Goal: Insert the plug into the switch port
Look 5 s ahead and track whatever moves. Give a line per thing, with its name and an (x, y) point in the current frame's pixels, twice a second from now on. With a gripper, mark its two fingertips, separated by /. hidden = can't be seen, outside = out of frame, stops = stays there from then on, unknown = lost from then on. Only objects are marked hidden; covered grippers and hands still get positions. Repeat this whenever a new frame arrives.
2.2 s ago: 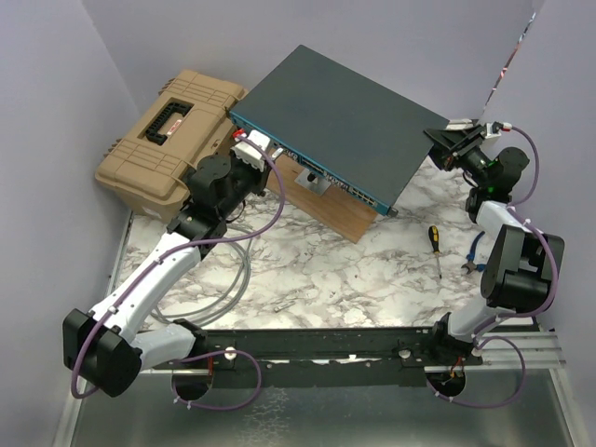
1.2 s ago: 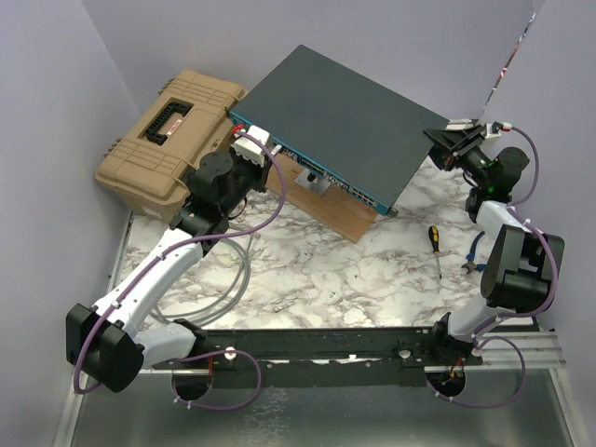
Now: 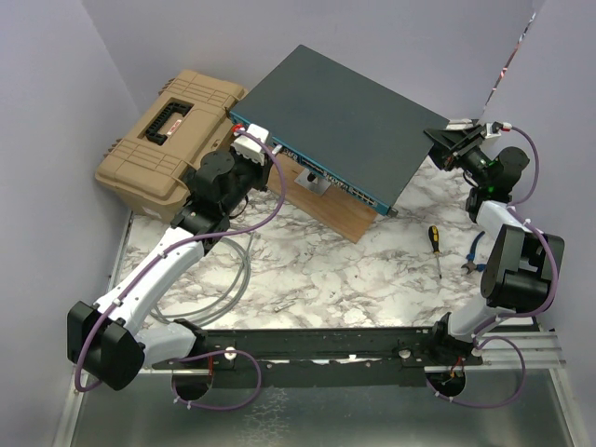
robot's left gripper: (270, 155)/(273, 156) (271, 155)/(275, 156) (275, 153)/(278, 154) (275, 153)/(278, 155) (278, 150)/(281, 152) (282, 145)/(285, 146) (271, 148)/(281, 154) (273, 154)/(273, 154) (278, 153)/(278, 153) (280, 150)/(280, 150) (281, 148)/(281, 148)

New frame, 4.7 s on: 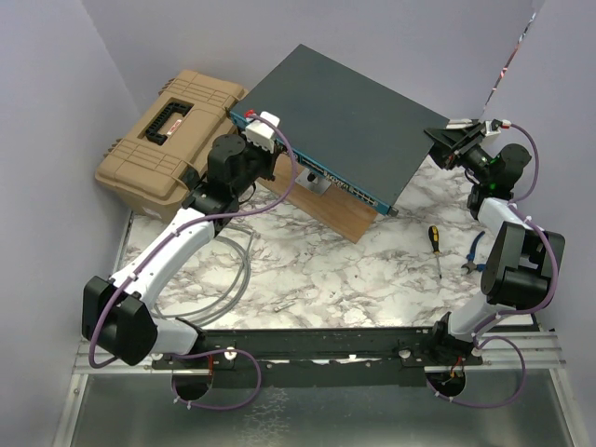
robot's left gripper: (281, 148)/(281, 148) (282, 146)/(282, 146) (283, 144)/(283, 144) (281, 149)/(281, 149) (260, 144)/(273, 149) (239, 173)/(263, 184) (250, 221)/(273, 231) (274, 262)/(295, 273) (271, 291)/(291, 297) (275, 303)/(286, 307) (278, 306)/(285, 309)
robot's right gripper: (426, 131)/(422, 140) (426, 131)/(422, 141) (425, 132)/(422, 142) (425, 131)/(421, 141) (437, 124)/(434, 139) (453, 124)/(458, 141) (441, 147)/(460, 154) (416, 183)/(441, 175) (405, 199)/(428, 181) stops

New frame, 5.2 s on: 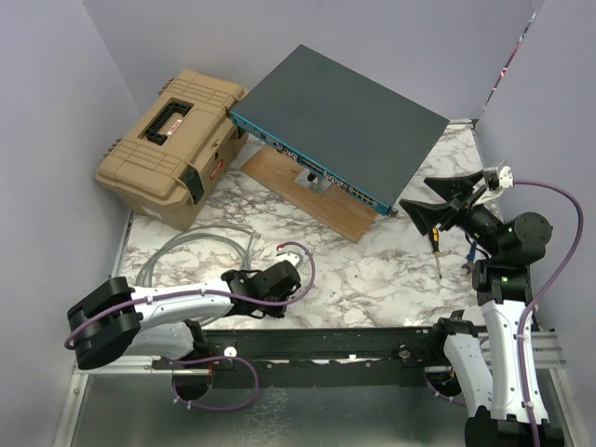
small silver transceiver plug: hidden hidden hidden hidden (323, 209) (327, 208) (328, 208) (326, 193) (323, 174) (323, 178) (323, 180)
robot's left gripper: (281, 308)/(285, 310) (294, 295)/(296, 296) (307, 254)/(308, 255) (314, 231)/(315, 232) (321, 218)/(322, 219) (328, 215)/(329, 216) (329, 217)/(329, 217) (308, 195)/(322, 207) (292, 177)/(313, 189) (303, 175)/(321, 182) (314, 179)/(325, 183)
robot's right gripper: (403, 197)/(426, 178) (401, 200)/(422, 179) (390, 203)/(404, 178) (342, 213)/(346, 190) (329, 204)/(331, 185) (327, 201)/(326, 189) (327, 197)/(326, 195) (323, 182)/(323, 181) (322, 158)/(322, 159) (321, 173)/(322, 173) (322, 173)/(323, 174)

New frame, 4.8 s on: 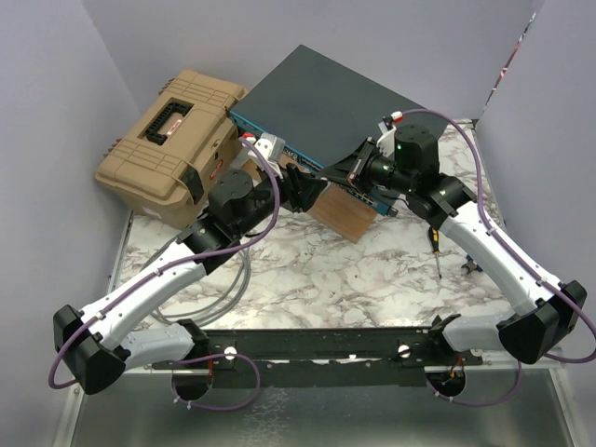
small silver transceiver plug: (323, 180) (322, 180) (321, 182) (316, 181) (300, 177) (278, 171) (271, 165) (270, 161) (274, 160) (278, 158) (280, 156)
robot's left gripper: (312, 175)/(326, 181) (318, 183)/(327, 186) (319, 188)/(325, 190) (319, 191)/(322, 192) (293, 187)/(296, 188) (263, 180)/(266, 181) (261, 173)/(264, 174) (268, 167)/(271, 169) (269, 168)/(272, 170) (271, 167)/(274, 168) (273, 164)/(275, 166)
robot's right gripper: (322, 173)/(323, 174) (321, 174)/(322, 174) (321, 173)/(322, 174) (320, 173)/(322, 176) (327, 150)/(343, 163) (387, 114)/(411, 131) (455, 119)/(471, 143) (441, 132)/(446, 156) (436, 129)/(435, 148) (433, 132)/(429, 149) (432, 133)/(428, 143)

